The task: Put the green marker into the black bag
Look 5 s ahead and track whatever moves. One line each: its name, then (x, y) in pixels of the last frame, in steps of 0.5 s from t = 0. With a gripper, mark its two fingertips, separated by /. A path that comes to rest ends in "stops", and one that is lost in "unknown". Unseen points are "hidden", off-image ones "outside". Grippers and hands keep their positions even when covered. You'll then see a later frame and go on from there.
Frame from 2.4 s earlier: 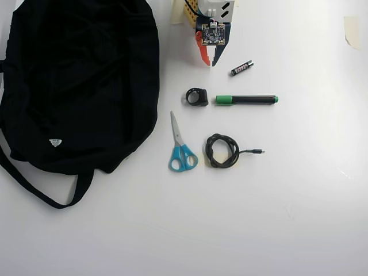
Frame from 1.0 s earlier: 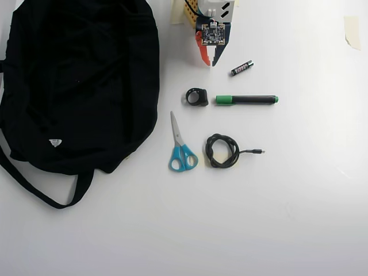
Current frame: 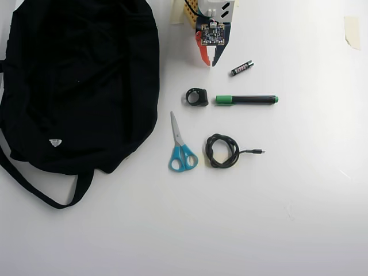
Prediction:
gripper: (217, 66)/(217, 67) (218, 67)/(218, 67) (223, 67)/(223, 68) (227, 85)/(227, 85) (234, 115)/(234, 115) (241, 153)/(241, 153) (243, 170)/(243, 170) (237, 175)/(237, 175) (221, 160)/(221, 160) (241, 115)/(240, 115) (242, 96)/(242, 96)

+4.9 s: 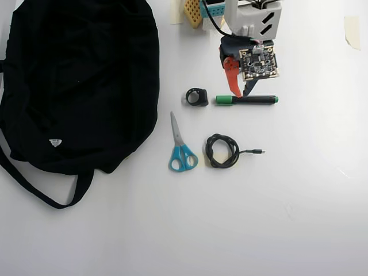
gripper: (244, 98)/(244, 98) (241, 82)/(241, 82) (242, 81)/(241, 81) (248, 78)/(248, 78) (253, 77)/(253, 77) (261, 75)/(261, 75) (247, 84)/(246, 84) (247, 100)/(240, 101) (248, 105)/(241, 106) (265, 100)/(258, 101) (268, 99)/(253, 102)

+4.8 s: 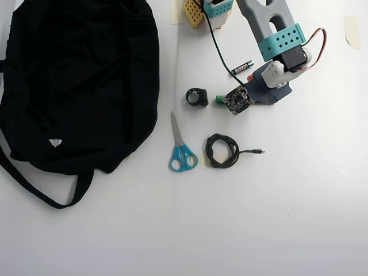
gripper: (267, 99)/(259, 101) (267, 101)/(246, 105) (267, 103)/(245, 107) (262, 104)/(241, 107) (259, 113)/(238, 115) (256, 118)/(236, 120) (252, 110)/(240, 112) (252, 106)/(245, 107) (252, 105)/(248, 105) (253, 100)/(249, 101) (257, 100)/(253, 101)

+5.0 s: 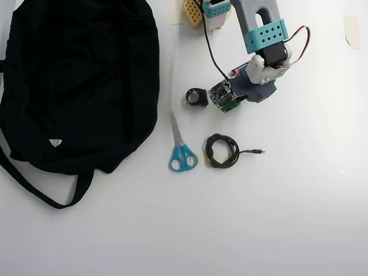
green marker: (249, 94) (262, 99) (255, 93) (248, 87) (222, 76) (185, 61) (129, 31) (90, 39) (85, 54) stops
gripper: (257, 100)/(253, 101) (269, 103)/(264, 105) (266, 104)/(262, 106) (255, 101)/(252, 104) (243, 82)/(239, 84) (200, 78)/(196, 79) (150, 62)/(146, 61) (85, 59)/(82, 56) (145, 60)/(144, 60) (211, 62)/(211, 62) (217, 67)/(217, 67)

